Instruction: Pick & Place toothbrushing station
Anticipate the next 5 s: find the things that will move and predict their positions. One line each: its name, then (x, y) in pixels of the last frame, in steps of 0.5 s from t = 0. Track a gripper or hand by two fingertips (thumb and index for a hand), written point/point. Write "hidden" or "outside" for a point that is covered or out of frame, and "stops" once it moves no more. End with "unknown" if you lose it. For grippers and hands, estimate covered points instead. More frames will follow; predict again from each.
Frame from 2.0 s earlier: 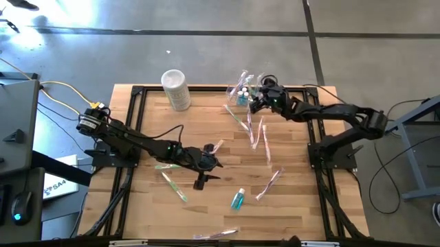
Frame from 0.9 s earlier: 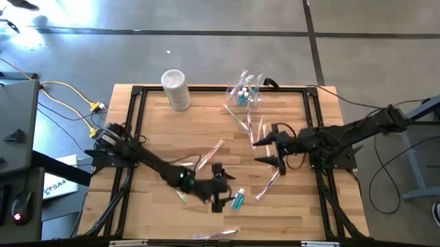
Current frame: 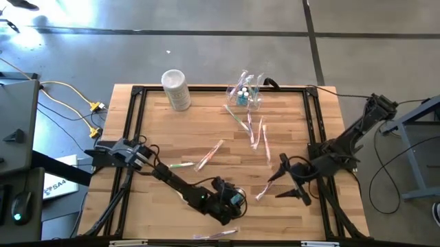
small blue mouthwash bottle: (237, 198) (235, 197) hidden (232, 187) (243, 191) (244, 193) (249, 189) (250, 188) (253, 176) (257, 153) (255, 124)
robot's left gripper: (235, 186)/(243, 199) (226, 191)/(234, 201) (224, 197)/(226, 200) (229, 182)/(231, 186) (247, 188)/(248, 192) (247, 190)/(249, 194) (252, 186)/(253, 190) (255, 186)/(255, 189) (252, 168)/(253, 177) (241, 142)/(240, 154) (221, 116)/(222, 132)
robot's right gripper: (274, 196)/(268, 182) (281, 203)/(273, 189) (281, 204)/(274, 190) (274, 200)/(269, 186) (257, 204)/(254, 191) (254, 194)/(253, 183) (252, 194)/(250, 182) (253, 191)/(252, 187) (253, 174)/(253, 170) (260, 156)/(261, 152) (256, 123)/(258, 120)

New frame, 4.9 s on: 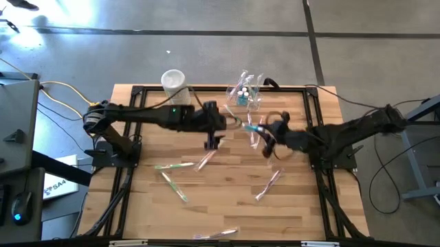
small blue mouthwash bottle: (254, 128) (255, 108) (248, 104) (243, 100) (243, 100) hidden hidden hidden (247, 103) stops
robot's left gripper: (225, 119)/(225, 136) (217, 118)/(218, 133) (212, 124)/(212, 139) (209, 126)/(210, 141) (211, 125)/(211, 140) (210, 126)/(210, 141) (210, 126)/(209, 141) (208, 127)/(208, 142) stops
robot's right gripper: (255, 130)/(257, 126) (252, 109)/(254, 106) (248, 97)/(250, 94) (246, 95)/(248, 92) (247, 99)/(249, 96) (241, 100)/(247, 91) (240, 93)/(247, 81) (246, 130)/(253, 118) (269, 143)/(279, 135) (265, 146)/(275, 140) (265, 149)/(275, 143)

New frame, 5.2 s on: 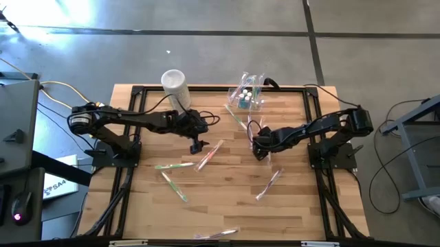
wrapped orange toothbrush: (267, 146) hidden hidden (240, 143) (239, 143) (238, 143) (233, 134) (229, 108) (234, 90) (233, 94) (232, 96)
wrapped purple toothbrush: (250, 132) (243, 133) (237, 134) stops
wrapped pink toothbrush: (258, 133) (251, 136) (245, 139) stops
robot's left gripper: (208, 129)/(209, 143) (210, 128)/(211, 142) (223, 130)/(222, 145) (234, 134)/(232, 150) (235, 133)/(234, 147) (234, 140)/(234, 141) (232, 136)/(232, 136) (228, 106)/(228, 106) (232, 82)/(232, 82) (232, 89)/(232, 89) (231, 84)/(232, 84)
robot's right gripper: (265, 148)/(273, 143) (269, 146)/(269, 145) (257, 142)/(257, 141) (237, 142)/(238, 142) (236, 143)/(237, 142) (236, 145)/(236, 144) (238, 148)/(242, 138) (249, 147)/(254, 137) (250, 151)/(254, 140) (253, 151)/(258, 140) (253, 150)/(258, 140)

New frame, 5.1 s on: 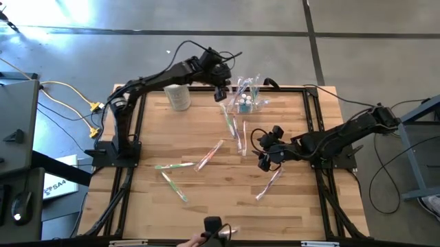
hand on the left: (203, 244)/(206, 238) outside (206, 246)/(208, 244) (211, 242)/(210, 237) (216, 238)/(213, 230) (219, 232)/(215, 224) (221, 234)/(219, 224) (224, 237)/(223, 226) outside outside outside
robot's left gripper: (230, 83)/(230, 83) (226, 90)/(227, 90) (230, 92)/(230, 92) (233, 94)/(233, 96) (234, 91)/(235, 99) (236, 87)/(237, 97) (235, 82)/(237, 92) (241, 77)/(244, 88) (245, 75)/(248, 87) (220, 96)/(222, 110) (192, 120)/(194, 132)

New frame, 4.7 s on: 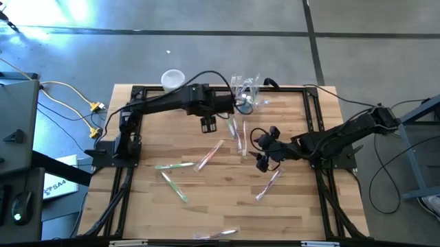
wrapped green toothbrush: (175, 165) (175, 165) (175, 165) (175, 165) (175, 163) (171, 142) (193, 153) (214, 164) (226, 165) stops
robot's left gripper: (207, 102)/(210, 115) (179, 131)/(179, 142) (179, 152)/(178, 163) (177, 162)/(178, 172) (177, 163)/(177, 165) (176, 138)/(176, 139) (205, 149)/(205, 149) (219, 166)/(219, 166) (228, 167)/(228, 167) (229, 166)/(229, 166) (230, 169)/(229, 169)
robot's right gripper: (250, 151)/(254, 141) (248, 154)/(252, 144) (242, 158)/(245, 148) (242, 160)/(245, 150) (241, 161)/(244, 151) (240, 158)/(243, 148) (227, 152)/(229, 145) (224, 150)/(224, 141) (221, 158)/(219, 150) (221, 159)/(220, 156) (221, 161)/(221, 160)

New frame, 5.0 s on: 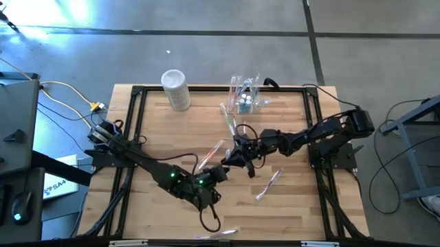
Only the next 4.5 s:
wrapped green toothbrush: (228, 162) (236, 148) (253, 136) (263, 119) (267, 102) (267, 93) (259, 93) (257, 94) (260, 94) (262, 94)
robot's left gripper: (230, 169)/(229, 169) (231, 162)/(227, 167) (214, 140)/(211, 151) (208, 116)/(209, 128) (210, 122)/(211, 133) (213, 128)/(213, 138) (215, 127)/(216, 138) (214, 128)/(215, 138) (213, 129)/(214, 139) (211, 133)/(210, 143)
robot's right gripper: (221, 161)/(221, 160) (225, 149)/(225, 149) (252, 127)/(252, 126) (257, 115)/(258, 114) (263, 92)/(263, 92) (263, 86)/(263, 86) (254, 86)/(254, 86) (253, 89)/(256, 87) (252, 87)/(259, 81) (262, 140)/(262, 131)

